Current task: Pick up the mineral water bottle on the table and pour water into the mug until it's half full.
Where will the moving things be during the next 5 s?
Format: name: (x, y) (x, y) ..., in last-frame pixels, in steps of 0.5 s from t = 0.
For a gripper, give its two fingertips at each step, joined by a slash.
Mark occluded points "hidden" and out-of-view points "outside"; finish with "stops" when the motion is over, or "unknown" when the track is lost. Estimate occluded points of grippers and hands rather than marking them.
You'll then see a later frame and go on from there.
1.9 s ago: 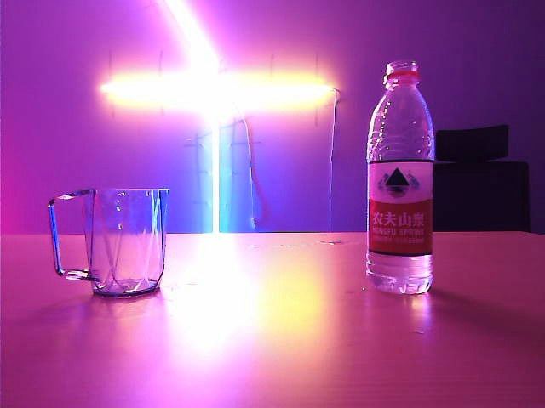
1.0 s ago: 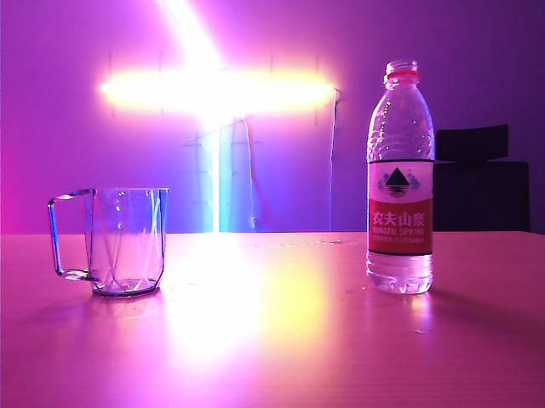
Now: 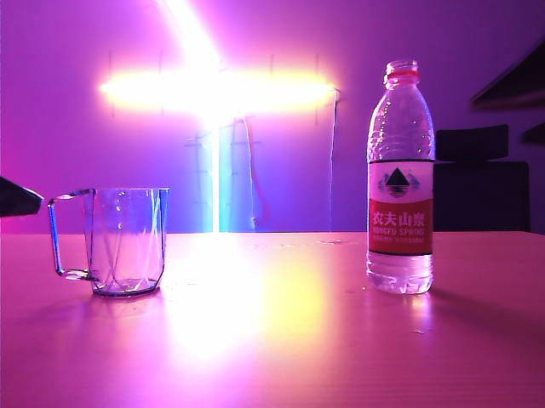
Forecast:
clear water bottle with red label: (401, 180) (401, 180) (401, 180) (403, 181) (345, 150) (249, 157) (217, 164) (233, 168) (246, 165) stops
robot's left gripper: (52, 221)/(52, 221) (52, 221)/(52, 221) (52, 221)/(52, 221) (51, 218)/(51, 218) (21, 192)/(21, 192) outside stops
robot's right gripper: (474, 100)/(527, 133) (396, 182)/(451, 191) (362, 193)/(412, 204) (371, 195)/(401, 201) (331, 183)/(354, 182) (231, 184)/(247, 169) (212, 190)/(221, 166) (244, 194)/(248, 168) (261, 192)/(258, 165) (267, 186)/(263, 158) (263, 185)/(259, 158)

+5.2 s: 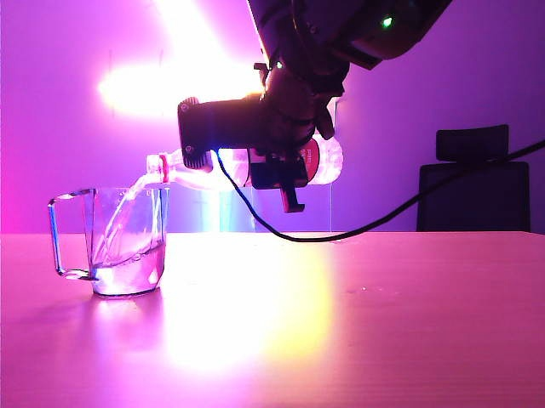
clear water bottle with red label: (247, 162) (247, 161) (244, 162) (250, 153) (313, 155) (397, 174) (430, 178) (442, 179) (447, 179) stops
robot's right gripper: (264, 185)/(259, 158) (263, 184)/(259, 157) (260, 184)/(258, 157) (243, 181)/(258, 160) (300, 179)/(326, 175) (365, 194)/(394, 195) (391, 195)/(421, 196) (405, 196)/(446, 198) (398, 195)/(460, 199) (452, 168)/(523, 174) (505, 117)/(522, 122)

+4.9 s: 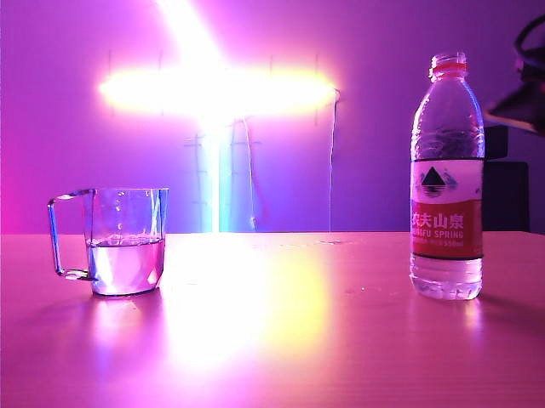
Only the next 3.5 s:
robot's right gripper: (494, 112)/(530, 124) (509, 119)/(522, 123) (523, 122)/(536, 125) outside outside outside outside outside

